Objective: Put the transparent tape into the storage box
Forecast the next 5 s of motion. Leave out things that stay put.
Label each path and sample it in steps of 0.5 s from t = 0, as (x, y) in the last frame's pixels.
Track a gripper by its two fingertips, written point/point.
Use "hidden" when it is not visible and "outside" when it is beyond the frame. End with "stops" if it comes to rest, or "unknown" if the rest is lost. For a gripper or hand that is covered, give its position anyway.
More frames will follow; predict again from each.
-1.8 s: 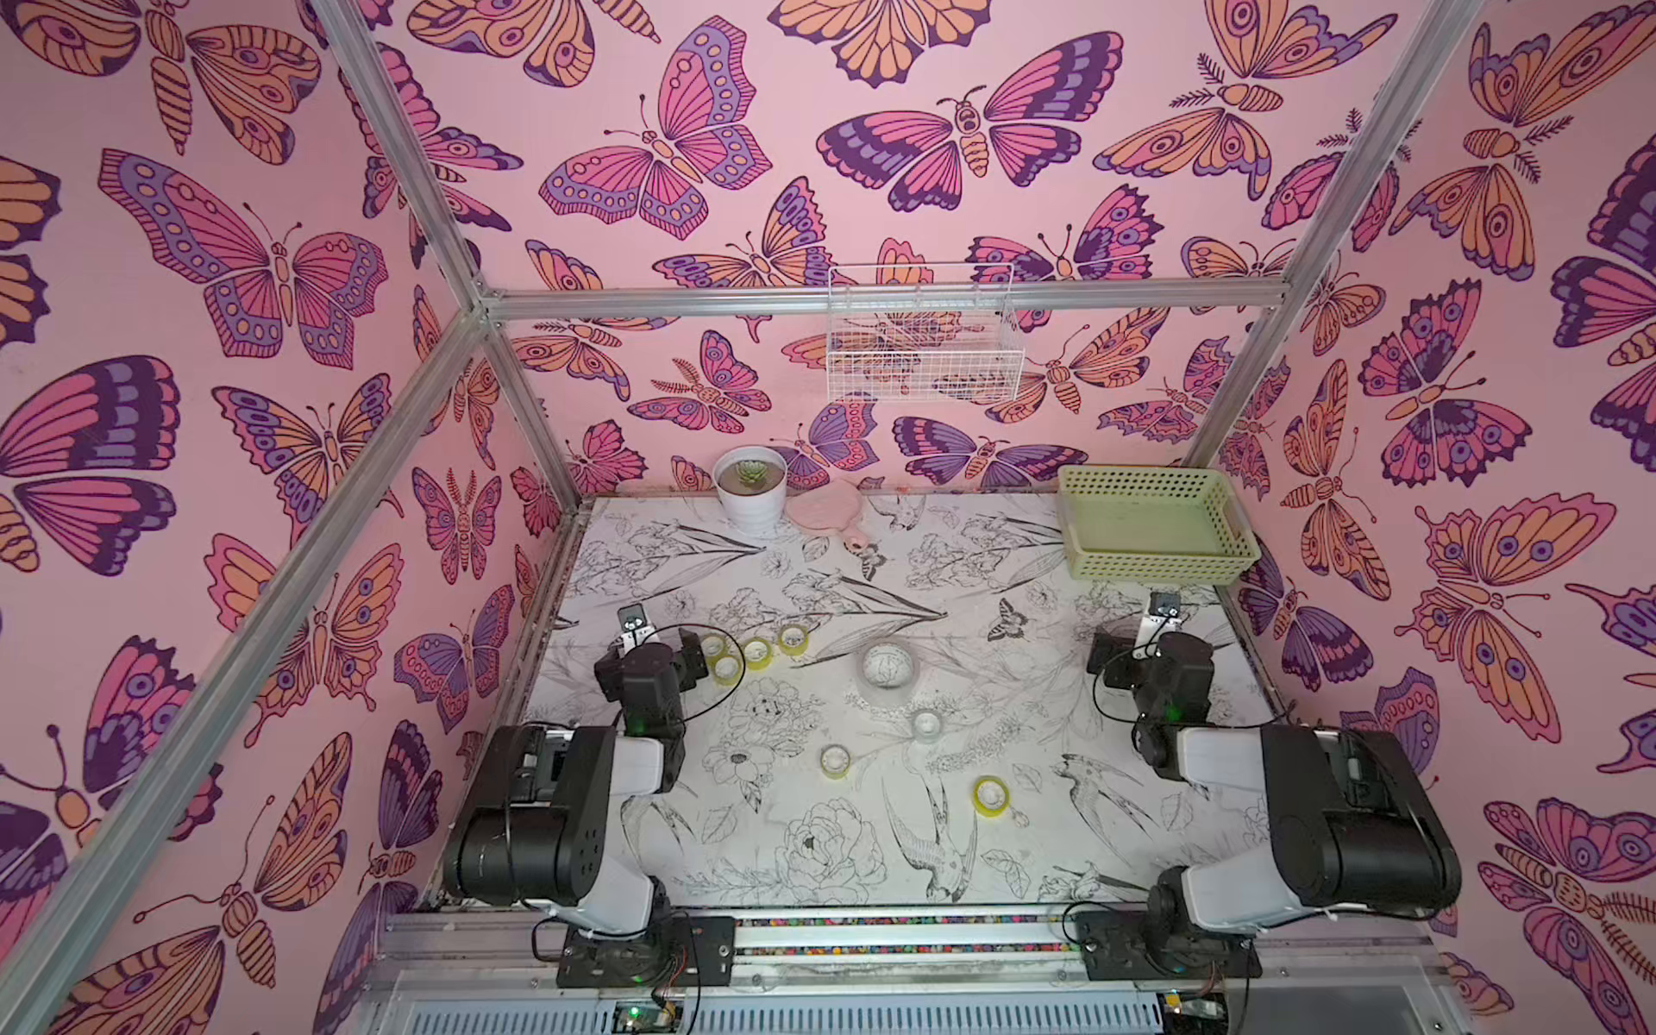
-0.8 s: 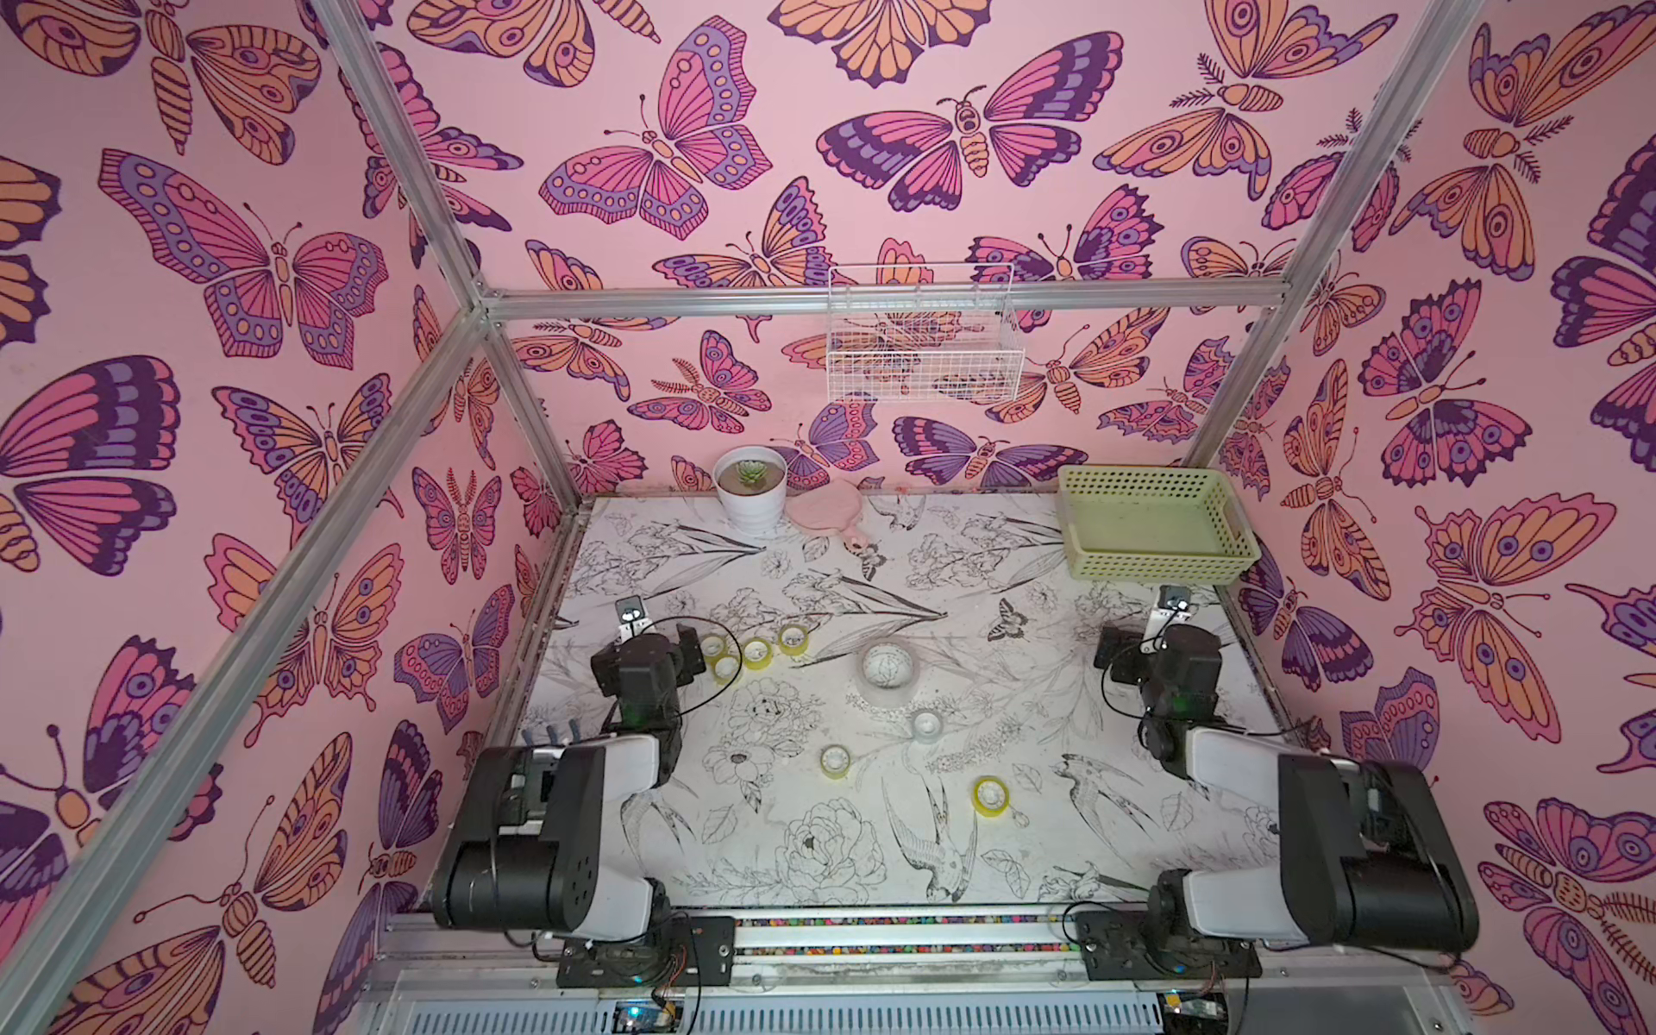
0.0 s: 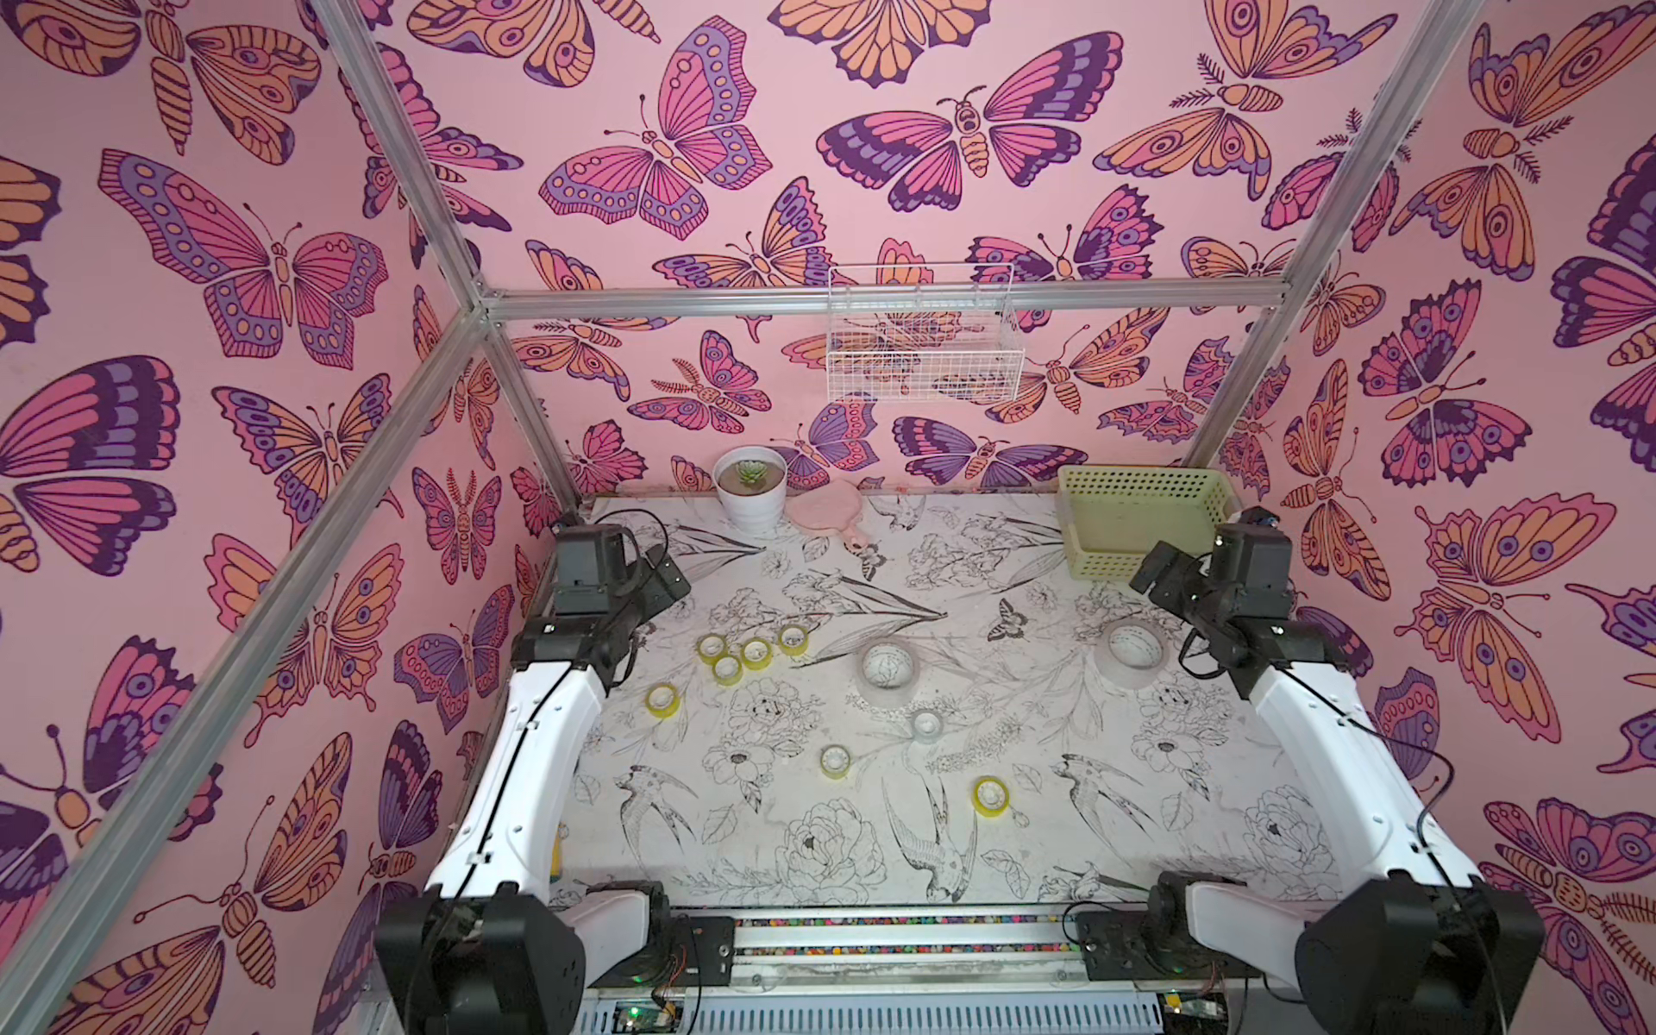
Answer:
green perforated storage basket: (1151, 525) (1151, 525) (1115, 528) (1078, 531) (1021, 549) (965, 589) (940, 629) (930, 624) stops
large transparent tape roll: (887, 668) (887, 668) (887, 668) (887, 668) (887, 668) (883, 680) (878, 722) stops
robot's left gripper: (608, 606)/(670, 566) (646, 629)/(703, 591) (644, 621)/(699, 580) (647, 623)/(702, 581) (645, 640)/(701, 599) (633, 664)/(694, 622) (636, 678)/(698, 638) (637, 679)/(698, 638) (641, 675)/(703, 635) (693, 648)/(758, 620) (785, 615)/(852, 602)
robot's right gripper: (1147, 560)/(1211, 596) (1085, 541)/(1147, 561) (1062, 525)/(1100, 531) (1015, 539)/(1024, 539) (924, 569)/(932, 569) (859, 612)/(867, 613) (833, 660)/(842, 661) (824, 647)/(832, 647) (807, 651)/(846, 650) (852, 604)/(918, 606) (1024, 617)/(1085, 640)

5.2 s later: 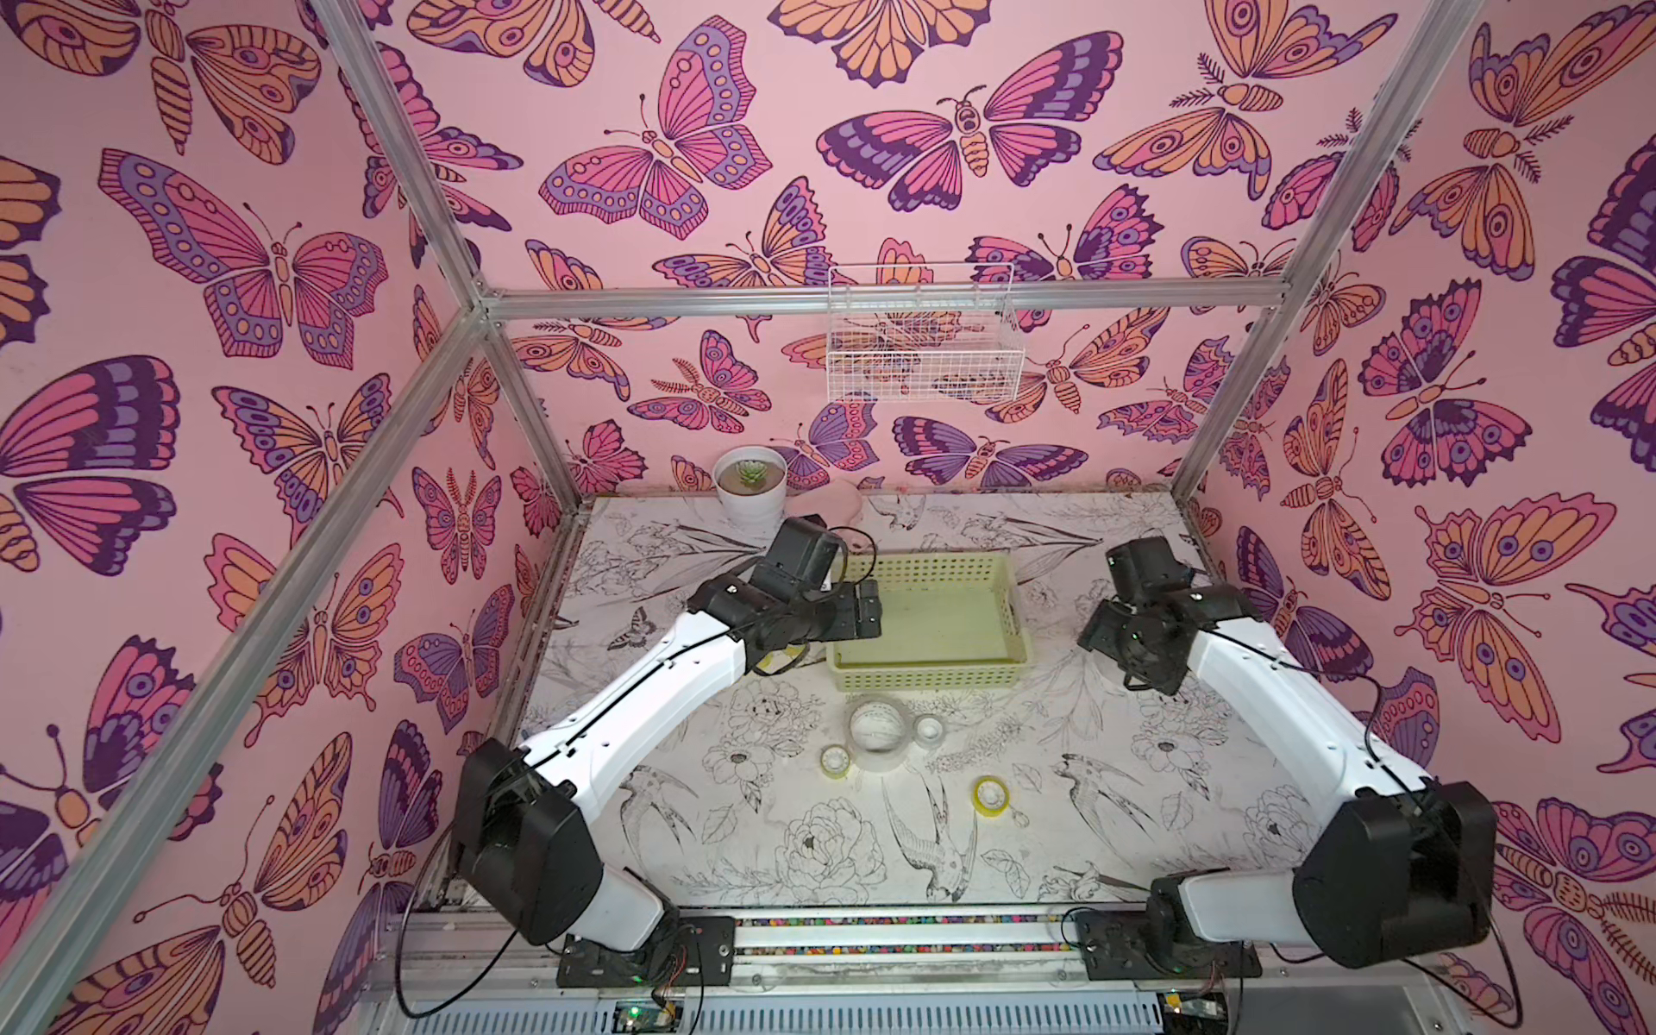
large transparent tape roll: hidden (1131, 649) (1128, 649) (1138, 640) (1059, 586) (976, 609) (972, 634) (977, 645) (978, 647) (978, 647) hidden
robot's left gripper: (813, 616)/(880, 610) (868, 611)/(934, 616) (869, 608)/(935, 614) (864, 604)/(931, 611) (862, 602)/(929, 611) (853, 601)/(920, 609) (851, 603)/(918, 612) (850, 606)/(918, 614) (848, 605)/(915, 614) (827, 627)/(894, 633) (808, 682)/(865, 682)
robot's right gripper: (1094, 640)/(1148, 672) (1149, 665)/(1180, 690) (1154, 666)/(1168, 677) (1164, 662)/(1169, 666) (1096, 595)/(1102, 597) (1002, 604)/(1008, 605) (1005, 642)/(1011, 643) (1005, 648)/(1014, 649) (1000, 632)/(1024, 636) (945, 618)/(1003, 618) (933, 647)/(989, 644)

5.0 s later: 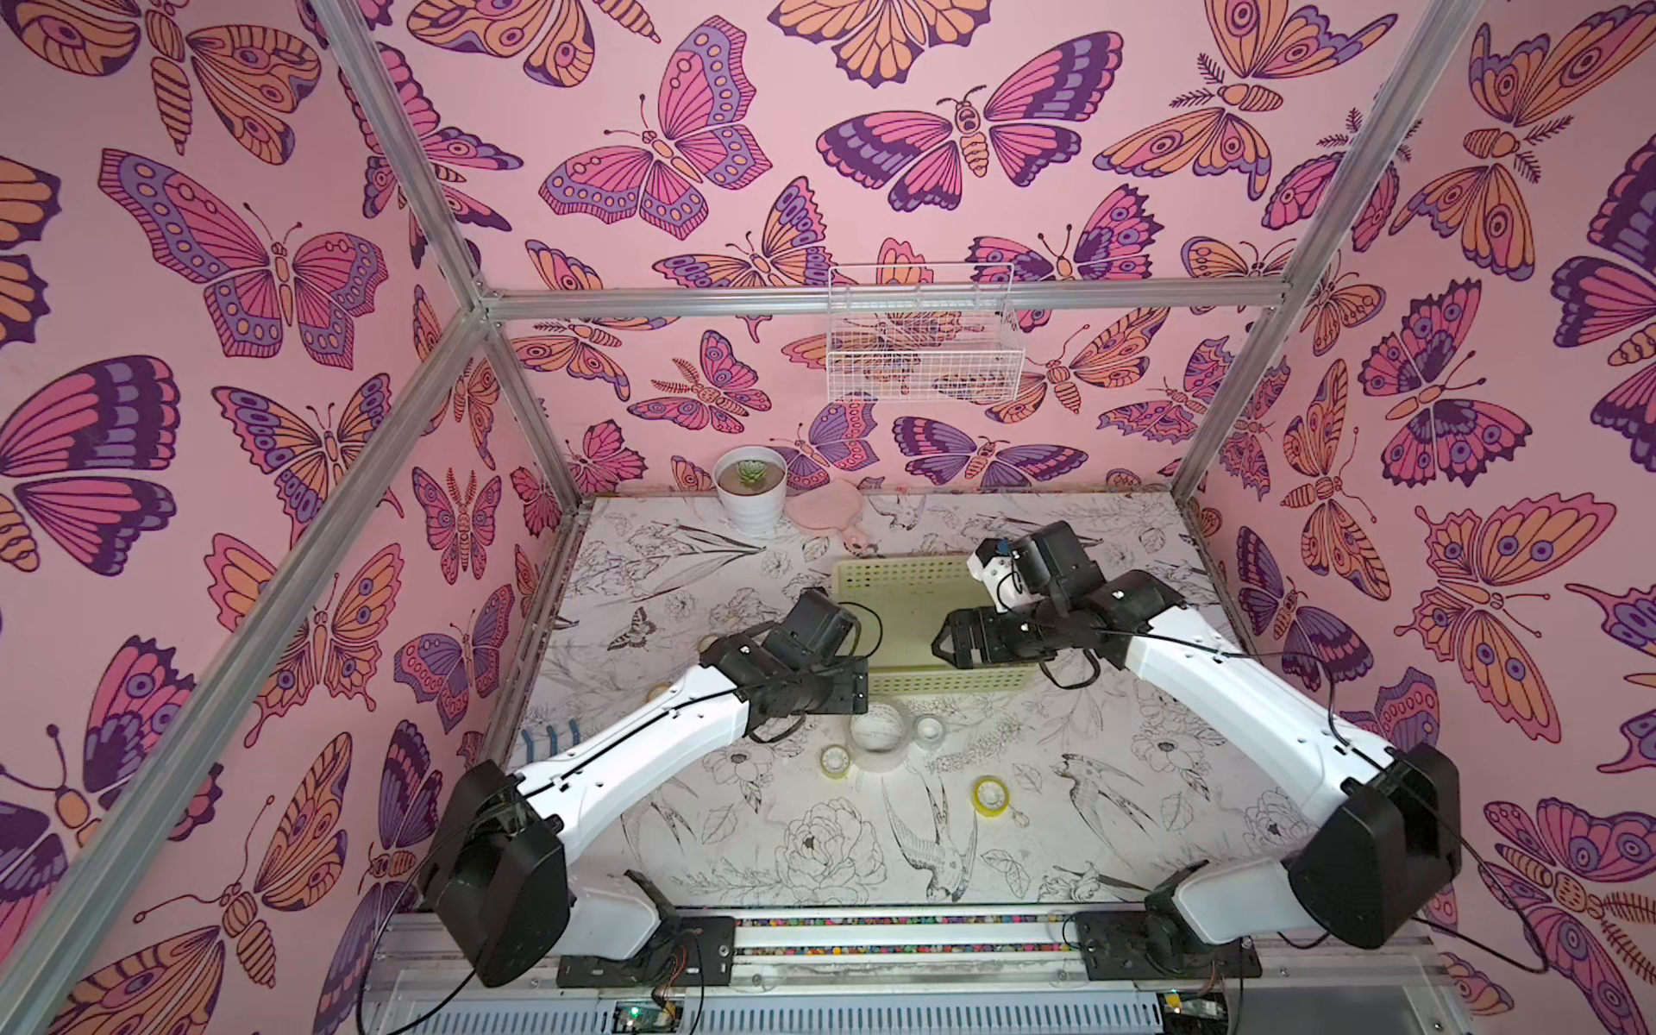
large transparent tape roll: (877, 732) (877, 732) (877, 732) (880, 732) (880, 729) (885, 674) (887, 619) (884, 641) (882, 647) stops
robot's left gripper: (808, 686)/(863, 685) (818, 714)/(858, 714) (832, 719)/(860, 721) (846, 721)/(853, 722) (845, 721)/(853, 722) (845, 675)/(854, 676) (853, 613)/(862, 613) (854, 636)/(862, 637) (852, 656)/(860, 657) (849, 646)/(866, 647) (818, 608)/(861, 607)
robot's right gripper: (933, 649)/(989, 646) (943, 676)/(998, 673) (951, 676)/(1007, 675) (953, 677)/(1009, 678) (953, 675)/(1009, 675) (957, 671)/(1014, 672) (977, 662)/(1037, 663) (982, 665)/(1042, 668) (981, 666)/(1042, 668) (977, 668)/(1038, 669) (964, 653)/(1023, 649)

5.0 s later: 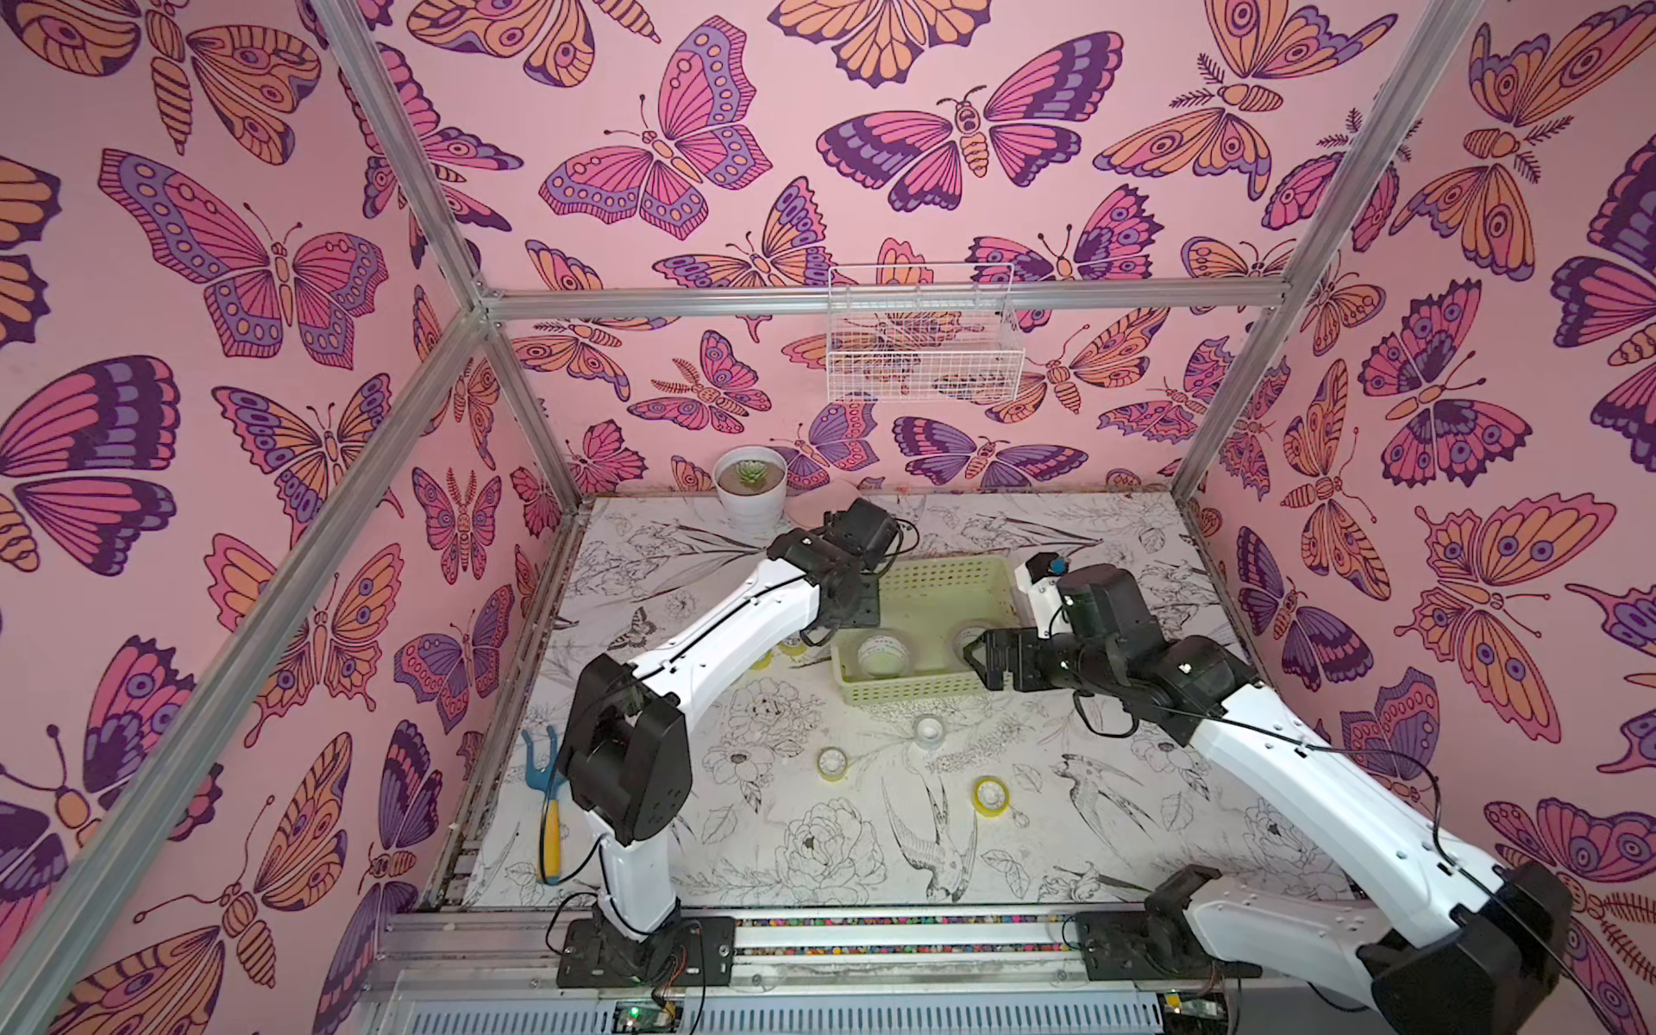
small yellowish tape roll: (792, 639) (792, 639) (792, 639) (792, 639) (790, 639) (793, 629) (797, 617) (831, 591) (897, 599) (922, 623) (926, 651)
robot's left gripper: (822, 611)/(863, 610) (746, 609)/(813, 599) (732, 624)/(792, 617) (753, 630)/(781, 628) (771, 634)/(790, 634) (785, 633)/(789, 634) (787, 633)/(791, 633) (805, 573)/(810, 573) (892, 593)/(897, 594) (915, 614)/(920, 615) (917, 643)/(921, 645)
robot's right gripper: (964, 653)/(1024, 650) (940, 638)/(999, 632) (905, 636)/(963, 626) (891, 643)/(946, 631) (891, 646)/(946, 635) (892, 648)/(948, 636) (893, 647)/(950, 636) (905, 648)/(964, 637) (953, 652)/(1017, 643) (969, 663)/(1035, 657) (967, 664)/(1033, 659)

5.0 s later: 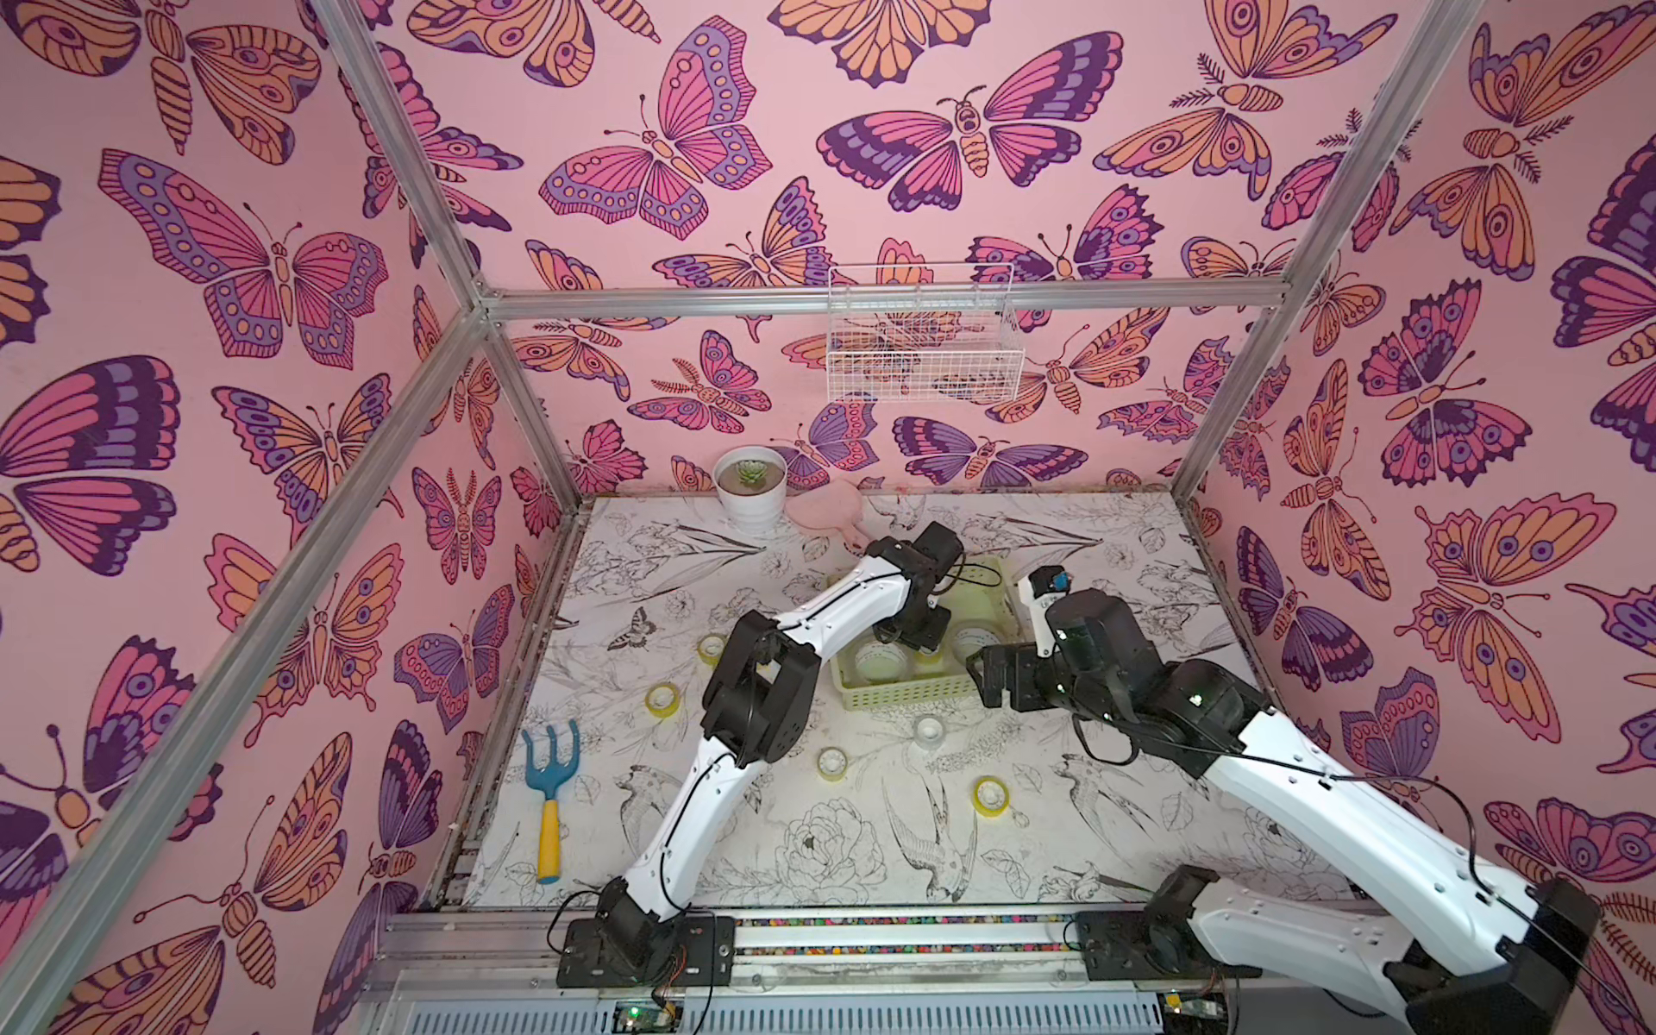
robot's left gripper: (917, 642)/(921, 644) (914, 658)/(919, 661) (899, 642)/(925, 654) (823, 595)/(887, 602) (738, 622)/(802, 614) (727, 630)/(754, 625) (734, 639)/(751, 636) (739, 647)/(754, 645) stops
robot's right gripper: (968, 664)/(1033, 659) (965, 665)/(1031, 660) (963, 666)/(1028, 660) (944, 663)/(1008, 654) (894, 644)/(953, 632) (860, 647)/(915, 629) stops

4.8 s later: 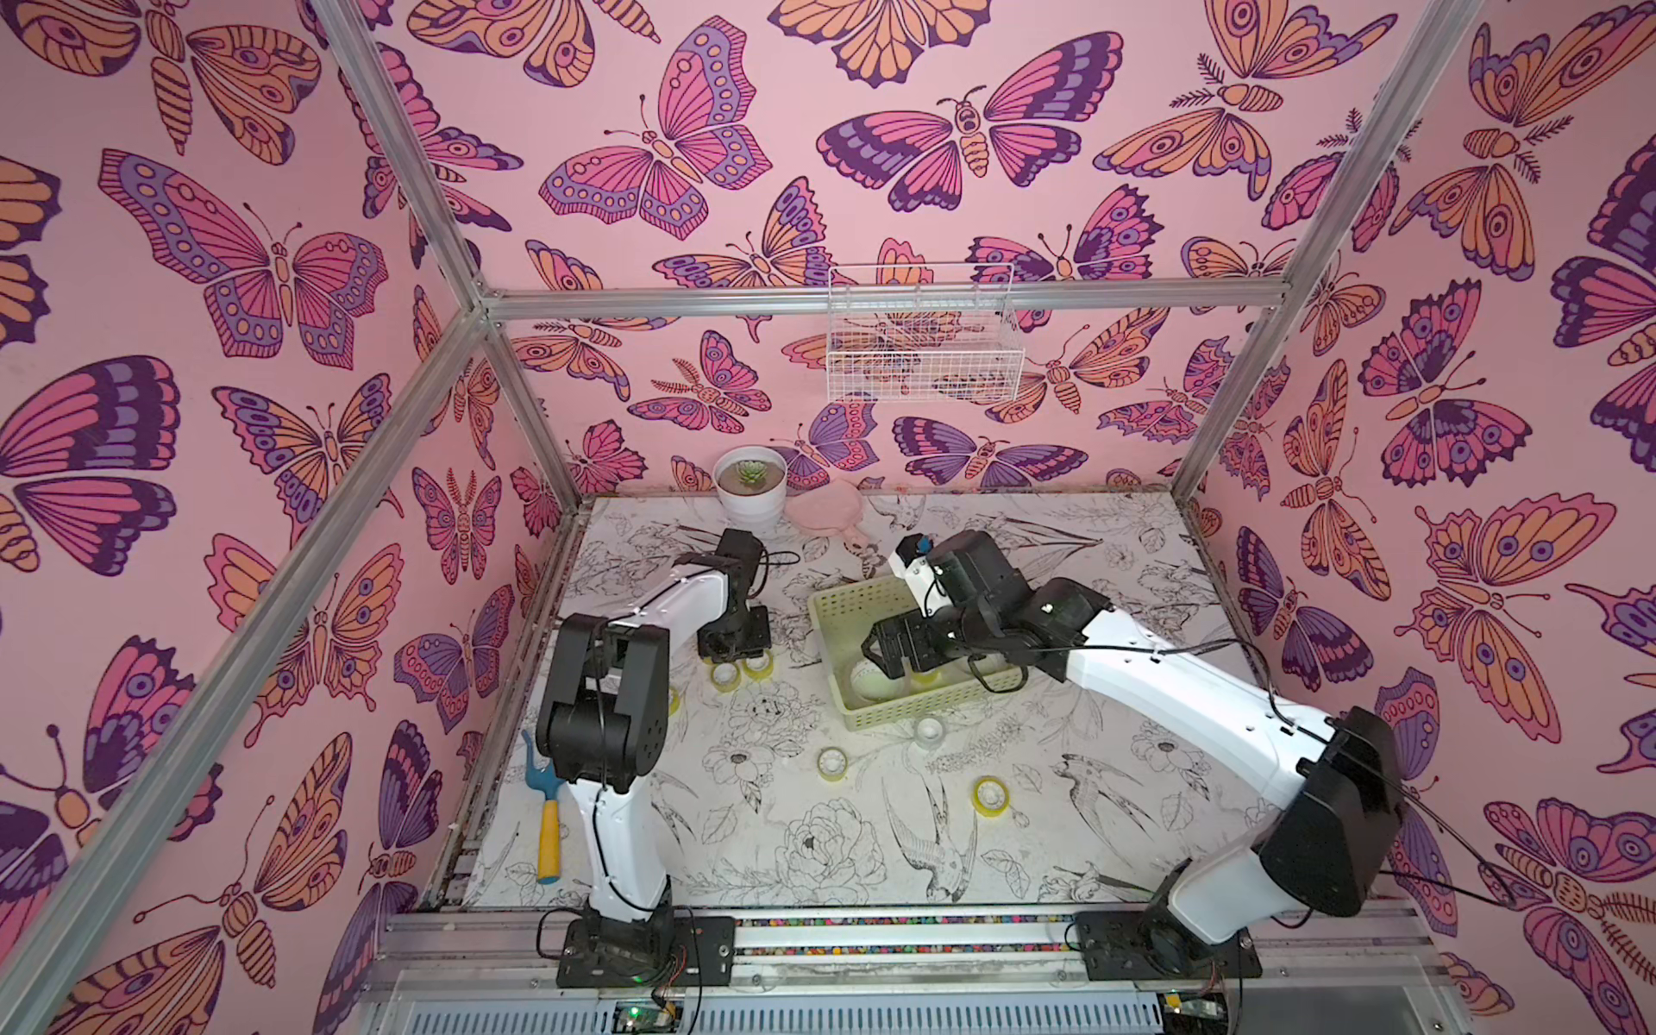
small yellowish tape roll: (755, 665) (755, 665) (761, 665) (761, 664) (761, 663) (761, 665) (779, 628) (838, 602) (885, 600) (904, 623) (919, 637)
robot's left gripper: (735, 658)/(754, 655) (736, 662)/(756, 659) (741, 660)/(759, 657) (740, 660)/(758, 658) (741, 656)/(759, 655) (746, 665)/(755, 664) (756, 628)/(765, 628) (830, 583)/(840, 584) (878, 596)/(888, 598) (903, 623)/(911, 624) (914, 630)/(923, 632)
robot's right gripper: (864, 650)/(919, 632) (864, 650)/(919, 632) (864, 650)/(920, 632) (864, 650)/(919, 632) (864, 650)/(919, 632) (864, 650)/(920, 632) (873, 650)/(931, 631) (906, 649)/(968, 631) (930, 648)/(995, 632) stops

